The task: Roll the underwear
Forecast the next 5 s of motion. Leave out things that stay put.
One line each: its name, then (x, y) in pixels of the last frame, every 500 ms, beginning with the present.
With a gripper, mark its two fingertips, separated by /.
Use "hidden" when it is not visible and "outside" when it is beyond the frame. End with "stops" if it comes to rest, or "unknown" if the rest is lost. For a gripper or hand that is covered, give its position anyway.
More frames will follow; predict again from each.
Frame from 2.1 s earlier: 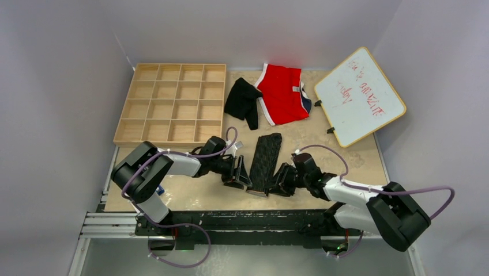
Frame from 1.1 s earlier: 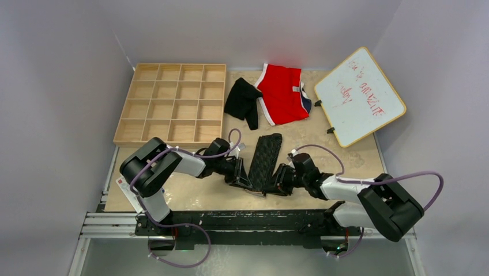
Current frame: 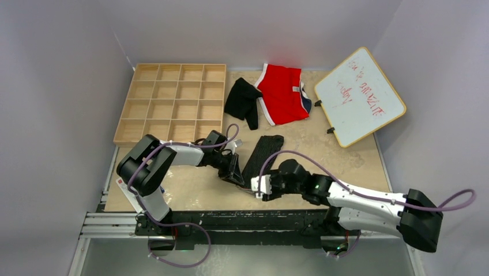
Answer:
robot's left gripper: (242, 184)/(244, 183) (241, 184)/(243, 184) (241, 184)/(243, 184) (240, 184)/(242, 184) (237, 184)/(240, 183) (225, 177)/(235, 173) (226, 178)/(235, 174) (230, 176)/(239, 171) (240, 187)/(247, 181) (241, 182)/(242, 181) (221, 182)/(222, 181)
robot's right gripper: (262, 189)/(261, 177) (256, 194)/(252, 183) (254, 195)/(249, 185) (251, 195)/(248, 189) (247, 190)/(247, 190) (246, 196)/(245, 196) (250, 190)/(250, 190) (251, 190)/(251, 190) (248, 190)/(248, 190) (246, 195)/(249, 183) (244, 183)/(250, 167)

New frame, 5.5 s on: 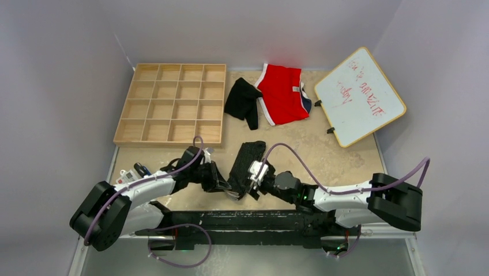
robot's left gripper: (229, 188)/(231, 187) (227, 189)/(229, 188) (225, 192)/(226, 191) (224, 191)/(226, 190) (224, 193)/(226, 191) (224, 193)/(226, 191) (219, 194)/(229, 186) (219, 193)/(230, 186) (220, 184)/(232, 177) (222, 181)/(234, 175) (224, 183)/(236, 179)
robot's right gripper: (242, 185)/(251, 167) (236, 209)/(237, 190) (228, 199)/(230, 190) (228, 194)/(229, 193) (228, 206)/(231, 191) (228, 203)/(230, 192) (229, 201)/(229, 201) (236, 198)/(237, 197) (239, 194)/(240, 194) (244, 188)/(244, 187) (245, 184)/(246, 184)

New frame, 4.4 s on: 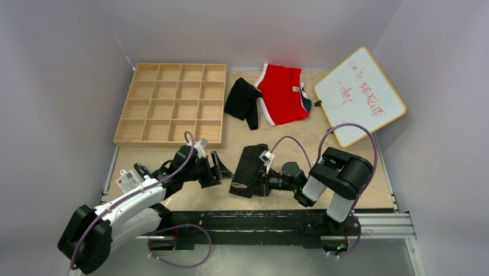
black pinstriped underwear: (249, 170) (250, 169) (250, 167) (252, 165) (253, 164) (254, 163) (254, 163) (253, 163) (252, 161) (250, 158) (249, 158)
robot's left gripper: (222, 181)/(233, 175) (224, 182)/(236, 178) (227, 184)/(237, 181) (235, 184)/(242, 179) (238, 181)/(240, 180) (238, 180)/(240, 179) (238, 179)/(240, 178) (237, 179)/(239, 179) (237, 179)/(240, 178) (226, 179)/(237, 174) (227, 176)/(236, 171)
robot's right gripper: (244, 189)/(244, 188) (245, 184)/(246, 184) (247, 182)/(247, 183) (248, 180)/(249, 181) (248, 180)/(249, 181) (251, 177)/(255, 178) (256, 170)/(262, 163) (244, 189)/(245, 177) (245, 185)/(245, 176) (241, 178)/(241, 175) (241, 177)/(241, 175)

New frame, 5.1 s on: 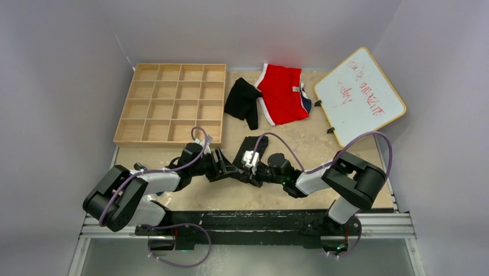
black pinstriped underwear: (249, 159) (247, 162) (247, 162) (246, 162) (243, 162) (242, 162) (239, 164) (236, 171) stops
robot's left gripper: (228, 174)/(237, 169) (228, 173)/(236, 169) (229, 180)/(236, 173) (234, 177)/(235, 176) (231, 178)/(233, 177) (230, 179)/(232, 178) (222, 184)/(233, 172) (213, 183)/(225, 170) (214, 185)/(227, 175) (218, 188)/(228, 179) (218, 190)/(227, 181)
robot's right gripper: (240, 178)/(240, 176) (240, 182)/(240, 180) (239, 181)/(240, 180) (238, 186)/(240, 176) (236, 192)/(237, 177) (234, 184)/(235, 180) (234, 183)/(234, 183) (231, 189)/(231, 189) (233, 187)/(233, 187) stops

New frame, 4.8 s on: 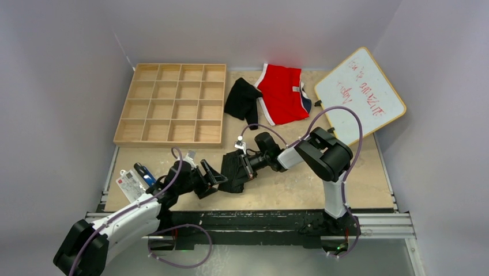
robot's left gripper: (216, 189)/(226, 180) (221, 189)/(228, 182) (223, 186)/(227, 182) (225, 183)/(229, 179) (225, 183)/(229, 179) (223, 183)/(228, 179) (223, 184)/(227, 179) (222, 184)/(228, 178) (220, 185)/(229, 175) (224, 183)/(228, 180) (223, 182)/(226, 180)
robot's right gripper: (233, 185)/(233, 185) (233, 183)/(234, 183) (232, 181)/(235, 181) (240, 176)/(246, 168) (232, 186)/(236, 173) (232, 183)/(236, 174) (235, 185)/(240, 173) (235, 183)/(235, 182) (236, 188)/(236, 187) (235, 187)/(236, 186) (237, 181)/(245, 171)

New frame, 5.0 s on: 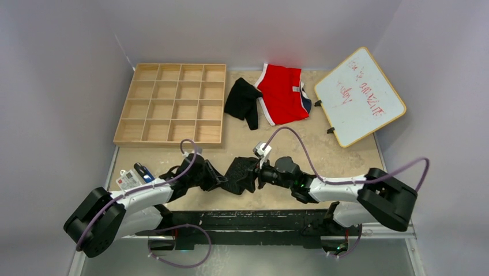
robot's left gripper: (223, 182)/(226, 180) (222, 183)/(225, 180) (221, 183)/(224, 180) (214, 186)/(225, 175) (220, 185)/(230, 176) (229, 181)/(233, 178) (226, 181)/(229, 178) (225, 181)/(228, 179) (225, 182)/(228, 179) (215, 182)/(228, 170) (218, 182)/(229, 172)
robot's right gripper: (237, 181)/(245, 171) (230, 191)/(233, 178) (232, 191)/(233, 185) (232, 188)/(233, 185) (234, 186)/(235, 185) (235, 187)/(236, 185) (237, 184)/(241, 174) (228, 194)/(231, 181) (230, 186)/(230, 186) (233, 182)/(233, 181) (233, 180)/(233, 179)

